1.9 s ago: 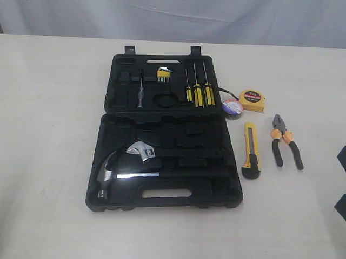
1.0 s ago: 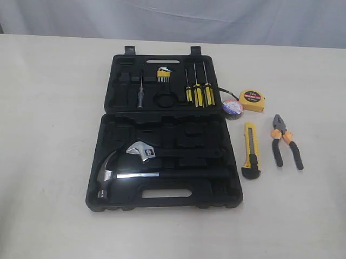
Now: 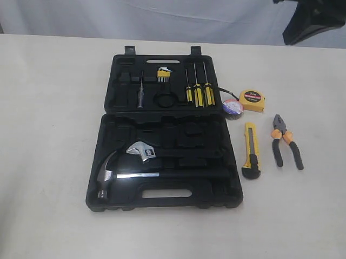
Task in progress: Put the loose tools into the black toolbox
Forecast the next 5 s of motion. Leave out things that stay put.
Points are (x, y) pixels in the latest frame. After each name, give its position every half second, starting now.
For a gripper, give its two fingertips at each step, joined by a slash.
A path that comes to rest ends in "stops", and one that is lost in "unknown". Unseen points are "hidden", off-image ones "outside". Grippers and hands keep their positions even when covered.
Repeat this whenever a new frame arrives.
robot's right gripper: (287, 37)/(287, 37) (251, 100)/(251, 100) (242, 103)/(247, 102) (234, 105)/(252, 94) (235, 117)/(245, 101) (231, 116)/(240, 99) (229, 116)/(238, 100) (225, 116)/(237, 99) (226, 104)/(238, 88) (173, 91)/(191, 77) (146, 95)/(167, 85)

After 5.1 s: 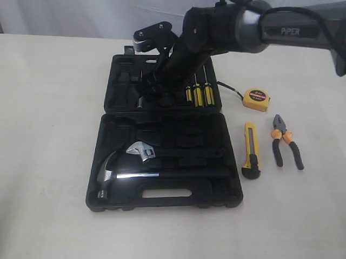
robot's right gripper: (146, 99)/(167, 89) (149, 100)/(169, 90) (154, 103)/(174, 94) (154, 103)/(176, 93) (157, 86)/(173, 79) (165, 99)/(166, 99) (164, 100)/(164, 100) (165, 92)/(165, 92) (212, 78)/(213, 78) (278, 91)/(278, 91) (273, 63)/(291, 51)

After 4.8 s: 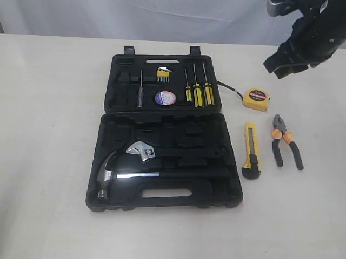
yellow tape measure: (256, 100) (256, 100) (256, 100) (256, 100) (256, 100) (255, 97) (185, 98) (128, 104) (124, 117) (122, 122) (121, 124)
robot's right gripper: (278, 73)/(292, 66) (255, 76)/(274, 63) (250, 102)/(271, 85) (250, 101)/(269, 82) (250, 112)/(268, 96) (251, 108)/(266, 95) (191, 93)/(206, 77) (123, 118)/(136, 94) (122, 132)/(128, 106) (121, 137)/(126, 111) (118, 141)/(124, 115)

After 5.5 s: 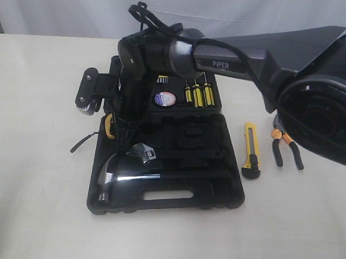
yellow tape measure: (120, 127) (119, 131) (119, 134) stops
robot's right gripper: (119, 144)/(125, 117) (118, 145)/(126, 113) (107, 123)/(115, 103) (113, 124)/(113, 124) (117, 134)/(117, 134) (115, 135)/(115, 135) (120, 101)/(120, 101) (215, 61)/(215, 61) (285, 119)/(285, 119) (286, 123)/(306, 122) (275, 113)/(305, 113)

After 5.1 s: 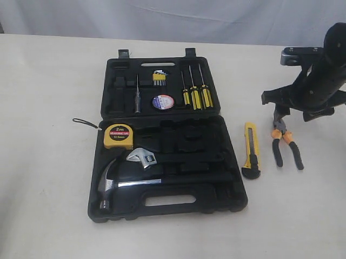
orange and black pliers: (285, 142) (285, 142) (285, 142) (289, 144) (248, 129) (207, 114) (174, 105) (174, 116) (174, 127) (173, 135) (173, 138)
robot's right gripper: (278, 117)/(308, 117) (272, 129)/(300, 128) (272, 126)/(293, 127) (277, 135)/(292, 134) (252, 101)/(266, 95) (172, 101)/(174, 85) (155, 123)/(154, 108) (157, 139)/(155, 125) (156, 139)/(155, 125) (154, 140)/(154, 114) (154, 120)/(156, 105)

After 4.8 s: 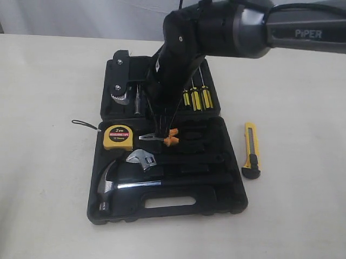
yellow utility knife: (251, 151) (251, 151) (251, 151) (251, 151) (251, 151) (251, 151) (251, 151) (253, 150) (252, 132) (198, 89) (145, 58)
robot's right gripper: (151, 127)/(152, 99) (166, 124)/(166, 124) (204, 100)/(204, 100) (252, 143)/(252, 143) (251, 151)/(279, 150) (246, 151)/(274, 152) (243, 146)/(271, 147) (242, 156)/(270, 158) (250, 156)/(266, 156) (194, 81)/(211, 83) (120, 69)/(138, 70)

